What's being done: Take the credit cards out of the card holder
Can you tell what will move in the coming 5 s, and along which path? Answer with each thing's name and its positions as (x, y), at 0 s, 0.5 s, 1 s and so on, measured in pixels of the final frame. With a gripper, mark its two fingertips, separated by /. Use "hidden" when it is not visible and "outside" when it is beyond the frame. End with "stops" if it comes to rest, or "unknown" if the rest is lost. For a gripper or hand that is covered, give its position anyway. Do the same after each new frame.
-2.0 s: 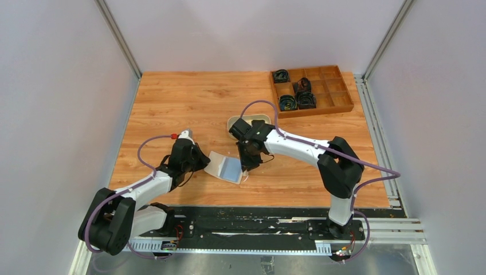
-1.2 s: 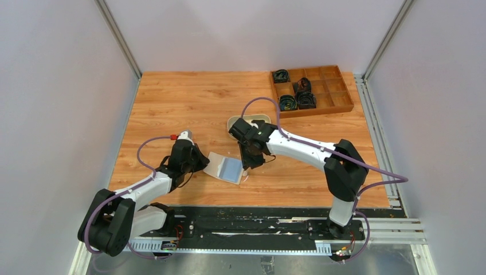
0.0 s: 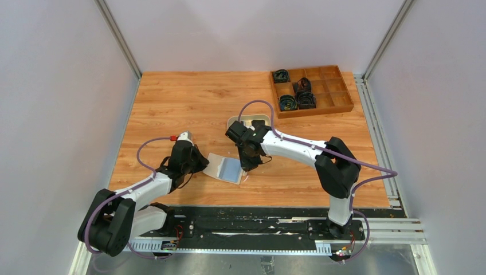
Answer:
beige card holder: (224, 169) (223, 169) (229, 168) (234, 163) (239, 160) (244, 160) (249, 160) (251, 160) stops
robot's left gripper: (208, 161)/(208, 161) (207, 162)/(207, 162) (211, 161)/(211, 161) (217, 156)/(220, 155) (222, 155)/(233, 149) (229, 153)/(239, 146) (240, 154)/(249, 146) (246, 148)/(255, 140) (252, 159)/(262, 152) (251, 160)/(260, 152) (251, 159)/(251, 159)
robot's right gripper: (246, 171)/(246, 170) (247, 170)/(247, 170) (249, 164)/(249, 164) (251, 157)/(251, 157) (254, 153)/(254, 153) (256, 154)/(256, 154) (257, 156)/(257, 156) (264, 159)/(264, 159) (270, 159)/(270, 159) (266, 160)/(266, 160) (258, 155)/(258, 155)

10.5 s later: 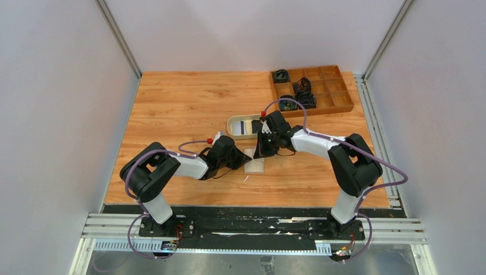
robot's left gripper: (250, 158)/(250, 158) (250, 158)/(250, 158) (250, 158)/(250, 158) (250, 158)/(250, 158) (250, 158)/(250, 158) (250, 158)/(250, 158) (249, 157)/(249, 157) (249, 157)/(249, 157) (250, 156)/(250, 156) (250, 156)/(250, 156) (238, 154)/(244, 151)
robot's right gripper: (254, 157)/(254, 157) (254, 157)/(254, 157) (255, 159)/(255, 159) (254, 160)/(254, 160) (253, 161)/(253, 161) (253, 161)/(253, 161) (251, 160)/(251, 160) (253, 160)/(253, 160) (257, 156)/(258, 156) (262, 147)/(270, 146) (263, 155)/(275, 153)

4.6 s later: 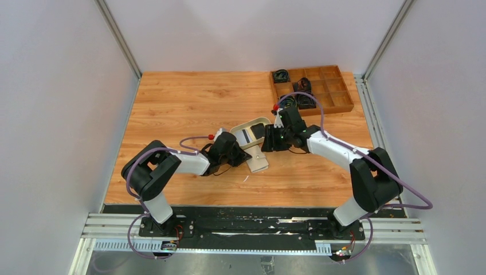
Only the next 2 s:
robot's left gripper: (250, 156)/(250, 156) (236, 152)/(245, 148) (212, 137)/(233, 134) (181, 131)/(202, 127) (178, 130)/(199, 127)
robot's right gripper: (262, 149)/(270, 149) (263, 154)/(276, 152) (270, 144)/(285, 141) (289, 133)/(309, 134) (297, 134)/(317, 136)

